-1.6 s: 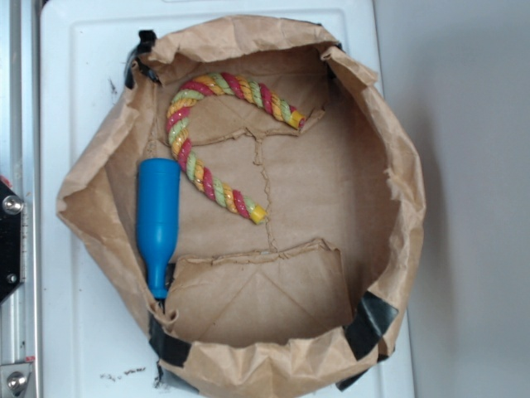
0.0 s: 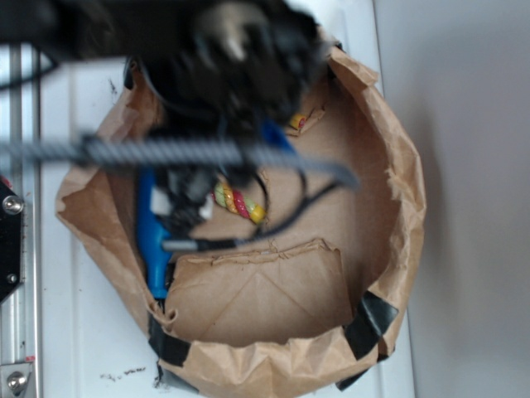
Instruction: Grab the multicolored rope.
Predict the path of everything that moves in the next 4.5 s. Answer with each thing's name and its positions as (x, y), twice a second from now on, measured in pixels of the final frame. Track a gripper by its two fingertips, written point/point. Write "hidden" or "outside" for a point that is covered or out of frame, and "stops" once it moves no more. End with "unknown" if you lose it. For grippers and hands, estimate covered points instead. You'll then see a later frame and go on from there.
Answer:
multicolored twisted rope: (219, 139) (219, 139) (219, 139) (219, 139) (219, 139) (219, 139) (219, 139) (217, 142) (211, 145) (205, 148)
black robot gripper: (189, 197)/(224, 112) (212, 204)/(246, 121) (236, 212)/(268, 130) (251, 210)/(282, 131) (239, 175)/(269, 97) (248, 157)/(277, 81) (262, 149)/(290, 79) (263, 134)/(281, 92) (252, 131)/(267, 96) (243, 129)/(255, 99)

